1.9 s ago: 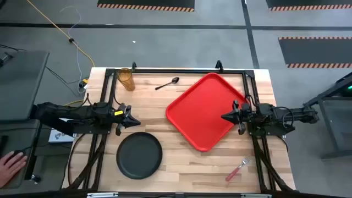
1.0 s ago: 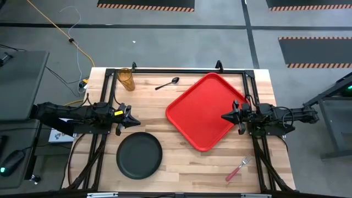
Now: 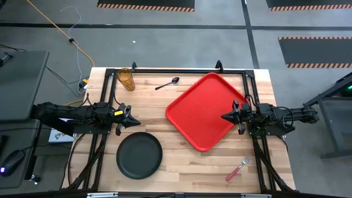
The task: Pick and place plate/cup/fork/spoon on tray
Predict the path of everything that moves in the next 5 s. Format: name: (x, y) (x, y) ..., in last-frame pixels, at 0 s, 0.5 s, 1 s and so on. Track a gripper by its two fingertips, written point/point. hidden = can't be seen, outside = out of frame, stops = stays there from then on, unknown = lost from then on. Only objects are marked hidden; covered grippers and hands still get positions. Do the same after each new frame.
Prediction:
amber translucent cup: (126, 80) (126, 80) (126, 80) (126, 80) (126, 80) (129, 78) (135, 74) (142, 71) hidden hidden hidden
robot's left gripper: (141, 124)/(141, 124) (141, 124)/(141, 124) (141, 114)/(141, 114) (134, 80)/(138, 83) (125, 74)/(133, 76) (127, 77)/(135, 80) (128, 80)/(132, 82) (144, 77)/(144, 77) (174, 102)/(174, 102) (178, 114)/(178, 114) (179, 113)/(179, 113)

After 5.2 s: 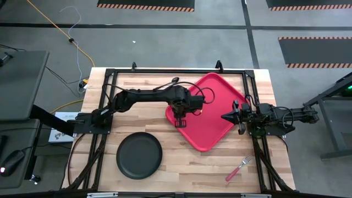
robot's left gripper: (179, 114)/(179, 114) (179, 113)/(179, 116) (180, 110)/(181, 116) (184, 96)/(186, 102) (177, 86)/(180, 92) (159, 95)/(159, 100) (155, 94)/(154, 100) stops
robot's right gripper: (222, 117)/(222, 117) (222, 117)/(222, 117) (222, 117)/(222, 117) (222, 117)/(222, 117) (221, 117)/(221, 117) (229, 105)/(229, 105) (238, 88)/(237, 87) (229, 148)/(232, 147) (242, 169)/(248, 168) (236, 168)/(241, 168) (238, 171)/(243, 170)

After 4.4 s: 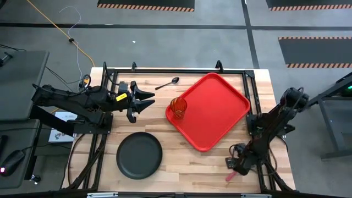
pink-handled fork: (238, 169) (239, 169) (240, 169) (238, 168) (237, 167) (227, 153) (223, 102) (226, 93) stops
robot's right gripper: (239, 169)/(245, 168) (237, 171)/(243, 170) (237, 172)/(242, 171) (234, 170)/(238, 167) (236, 169)/(237, 169) (229, 156)/(229, 156) (225, 107)/(225, 106) (228, 97)/(228, 97) stops

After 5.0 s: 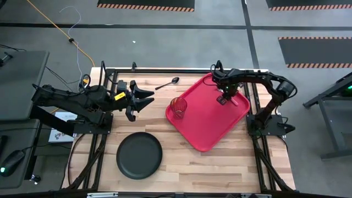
dark round plate: (139, 156) (139, 156) (139, 156) (139, 156) (139, 156) (139, 156) (139, 156) (140, 156) (145, 159) (152, 156) (166, 146)
robot's left gripper: (154, 93)/(154, 99) (155, 95)/(154, 101) (155, 96)/(155, 102) (155, 95)/(155, 102) (151, 91)/(153, 100) (145, 119)/(147, 130) (145, 131)/(146, 141) (145, 132)/(146, 140) (145, 138)/(145, 138) (144, 134)/(144, 134) (155, 121)/(155, 121)
robot's right gripper: (228, 99)/(230, 97) (226, 94)/(229, 93) (217, 92)/(217, 91) (219, 88)/(218, 87) (218, 86)/(218, 85) (216, 87)/(216, 86) (214, 90)/(214, 89) (214, 92)/(213, 91) (214, 92)/(213, 91) (215, 91)/(214, 91) (213, 94)/(211, 93)

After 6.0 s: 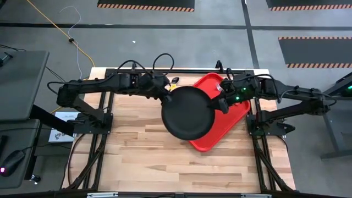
dark round plate: (188, 113) (193, 113) (199, 113) (203, 113) (208, 113) stops
robot's left gripper: (172, 94)/(172, 94) (172, 93)/(172, 93) (173, 83)/(175, 87) (148, 68)/(149, 76) (148, 73)/(148, 80) (148, 72)/(148, 79) (148, 72)/(148, 79) (148, 72)/(148, 79) (150, 80)/(151, 87) (155, 70)/(159, 74) (162, 81)/(165, 84)
robot's right gripper: (208, 107)/(211, 103) (205, 107)/(208, 104) (213, 105)/(214, 105) (240, 101)/(240, 101) (224, 112)/(225, 112) (225, 113)/(227, 113) (222, 113)/(226, 114) (226, 111)/(233, 110) (217, 93)/(222, 91) (216, 89)/(220, 88) (216, 89)/(220, 88)

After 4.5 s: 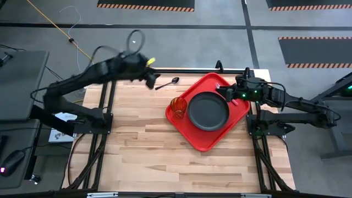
small black spoon: (168, 83) (168, 83) (168, 83) (167, 83) (158, 79) (161, 84) (161, 105) (160, 106) (160, 106) (160, 107) (158, 97)
robot's left gripper: (155, 70)/(159, 74) (162, 81)/(165, 84) (165, 84)/(168, 87) (163, 86)/(163, 86) (158, 79)/(158, 79) (157, 80)/(157, 80) (154, 89)/(154, 89) (157, 96)/(160, 98) (159, 94)/(164, 97) (159, 98)/(162, 99) (159, 91)/(159, 91)
robot's right gripper: (216, 89)/(220, 88) (216, 89)/(220, 88) (217, 88)/(220, 87) (216, 87)/(220, 87) (216, 88)/(219, 87) (213, 87)/(215, 87) (205, 91)/(206, 89) stops

